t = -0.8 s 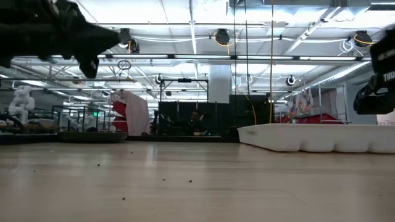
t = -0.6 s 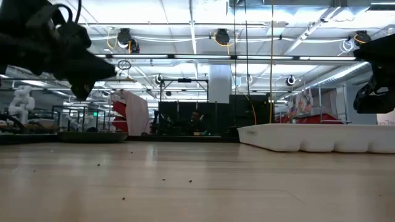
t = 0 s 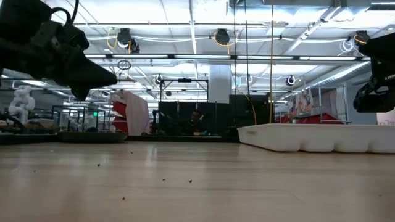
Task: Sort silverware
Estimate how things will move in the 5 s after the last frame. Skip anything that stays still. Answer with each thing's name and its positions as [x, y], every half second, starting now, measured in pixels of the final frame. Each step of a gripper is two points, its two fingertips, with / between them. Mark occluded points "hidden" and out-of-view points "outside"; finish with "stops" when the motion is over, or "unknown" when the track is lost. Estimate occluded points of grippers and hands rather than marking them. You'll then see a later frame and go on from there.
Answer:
robot's left gripper: [117, 82]/[115, 79] [116, 42]/[113, 36] [94, 33]/[90, 27] [98, 50]/[96, 45] [100, 51]/[98, 47] stops
robot's right gripper: [367, 44]/[361, 48] [362, 47]/[357, 51] [358, 50]/[354, 53] [378, 38]/[370, 42] outside [353, 32]/[344, 34] [319, 54]/[315, 55] [310, 73]/[307, 73] stops

